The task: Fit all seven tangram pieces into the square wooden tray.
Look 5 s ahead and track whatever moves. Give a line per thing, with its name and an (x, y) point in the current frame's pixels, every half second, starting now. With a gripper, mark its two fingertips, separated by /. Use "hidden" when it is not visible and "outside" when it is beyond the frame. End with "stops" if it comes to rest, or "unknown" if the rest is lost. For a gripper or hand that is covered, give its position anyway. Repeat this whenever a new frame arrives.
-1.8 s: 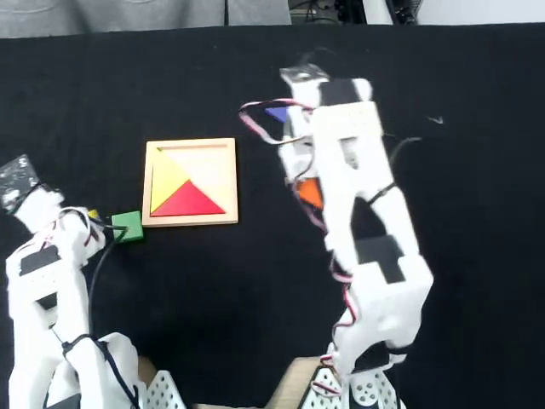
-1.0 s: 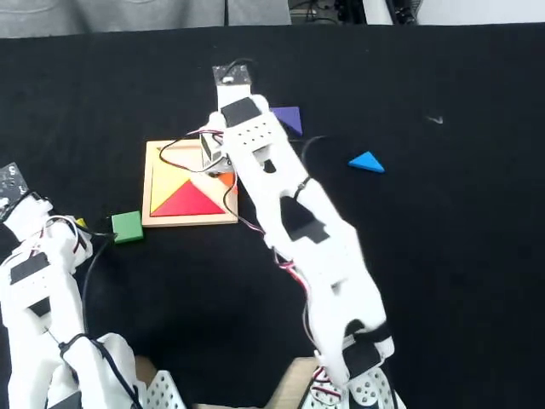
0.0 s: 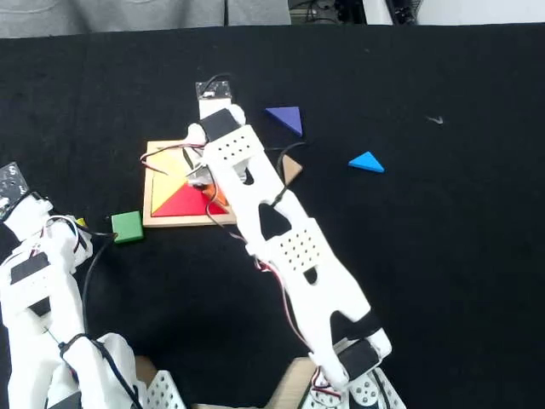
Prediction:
orange parallelogram: (216, 193) (227, 192) (227, 192) (226, 187) (228, 189) stops
square wooden tray: (191, 182) (203, 186) stops
large yellow triangle: (167, 180) (177, 185) stops
large red triangle: (189, 202) (202, 206) stops
left gripper: (75, 226)/(82, 222) (75, 226)/(82, 222) (76, 226)/(83, 222) (76, 225)/(83, 221) (76, 225)/(83, 221) (76, 225)/(83, 221) (82, 225)/(89, 221) (90, 225)/(96, 221) (97, 226)/(104, 221) stops
right gripper: (205, 189)/(226, 186) (209, 181)/(232, 179) (207, 177)/(235, 171) (212, 174)/(238, 167) (216, 174)/(240, 167) (220, 174)/(241, 166) (262, 169)/(282, 163) (313, 164)/(333, 160) (364, 158)/(385, 156) (331, 155)/(349, 148) (307, 150)/(324, 140)

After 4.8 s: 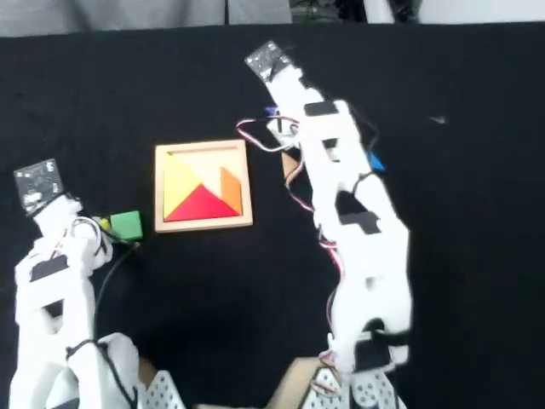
left gripper: (99, 226)/(106, 222) (99, 226)/(106, 222) (135, 193)/(142, 190) (224, 110)/(232, 110) (230, 87)/(237, 87) (207, 101)/(214, 101) (153, 107)/(161, 105) (129, 115)/(137, 113) (129, 115)/(137, 113) (148, 113)/(156, 112) (143, 117)/(151, 115)
right gripper: (298, 153)/(315, 143) (320, 144)/(337, 135) (343, 143)/(360, 135) (366, 154)/(383, 147) (366, 165)/(384, 158) (363, 162)/(380, 154) (336, 145)/(353, 135) (327, 149)/(342, 138) (323, 151)/(337, 139) (332, 142)/(350, 135) (321, 126)/(338, 129)

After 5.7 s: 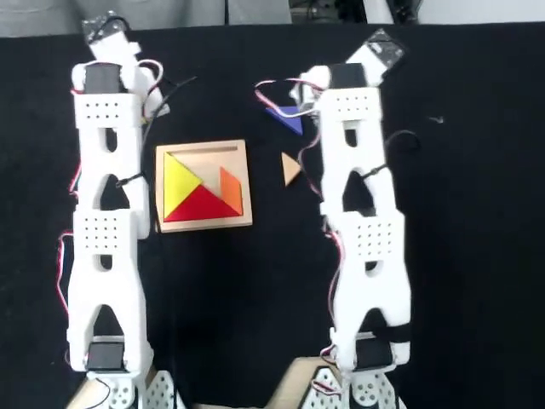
purple triangle: (289, 118) hidden hidden hidden hidden (299, 117) (301, 117) (305, 113) (303, 113) (290, 118) (289, 120)
right gripper: (305, 104)/(320, 120) (290, 107)/(307, 125) (275, 110)/(294, 129) (263, 112)/(284, 132) (260, 109)/(285, 128) (260, 118)/(293, 130) (275, 120)/(304, 131) (312, 108)/(330, 120) (310, 111)/(330, 118) (293, 129)/(313, 128) (292, 127)/(313, 124)

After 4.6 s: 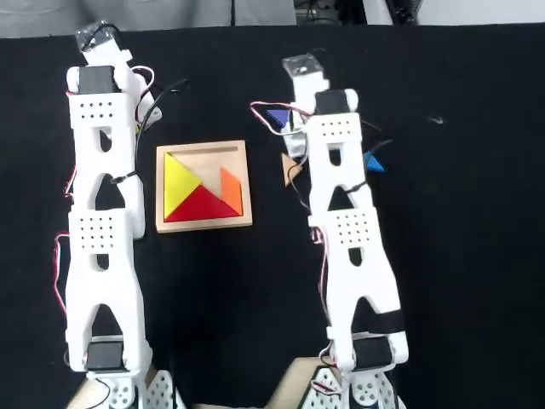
purple triangle: (288, 119) (289, 121) (287, 121) hidden hidden hidden hidden hidden (296, 130) (278, 117) (244, 107)
small tan triangle: (290, 169) (290, 169) (290, 169) (290, 169) (290, 169) (290, 169) (293, 173) (298, 176) stops
left gripper: (130, 130)/(138, 128) (130, 130)/(138, 128) (130, 130)/(138, 128) (130, 130)/(138, 128) (130, 130)/(138, 128) (130, 130)/(138, 128) (130, 130)/(138, 128) (130, 130)/(138, 128) (119, 130)/(127, 127) (92, 117)/(100, 113) (64, 84)/(73, 82)
right gripper: (290, 133)/(310, 130) (293, 125)/(314, 122) (287, 133)/(309, 127) (278, 143)/(303, 132) (281, 143)/(304, 126) (283, 143)/(303, 124) (292, 151)/(302, 128) (301, 151)/(306, 132) (306, 140)/(311, 124) (289, 128)/(295, 112) (255, 122)/(262, 106)

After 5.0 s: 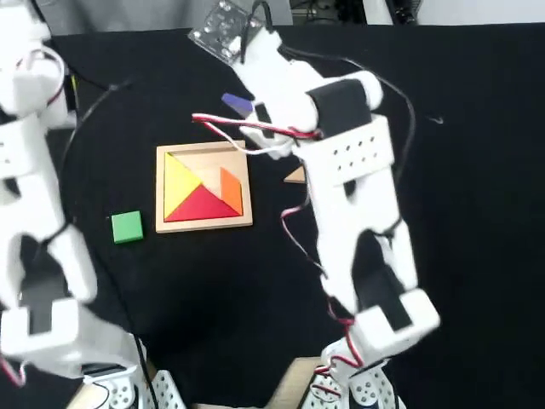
purple triangle: (244, 107) (236, 134) hidden hidden hidden hidden hidden hidden hidden hidden hidden
left gripper: (64, 84)/(73, 82) (95, 172)/(103, 169) (109, 219)/(117, 216) (111, 226)/(118, 223) stops
right gripper: (255, 122)/(262, 106) (244, 162)/(252, 146) (242, 182)/(249, 168) (242, 180)/(249, 166) (243, 176)/(250, 162) (245, 174)/(251, 161) (246, 175)/(250, 161) (246, 172)/(250, 158) (235, 170)/(240, 156) (224, 169)/(229, 154) (224, 167)/(230, 151)

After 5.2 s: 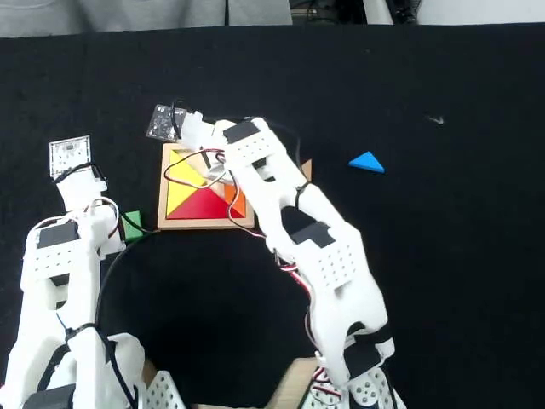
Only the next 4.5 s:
right gripper: (227, 167)/(233, 150) (240, 166)/(246, 148) (268, 173)/(273, 154) (302, 182)/(309, 163) (308, 181)/(316, 162) (307, 188)/(314, 167) (305, 194)/(313, 173) (298, 189)/(309, 170) (298, 187)/(310, 170) (300, 183)/(310, 169)

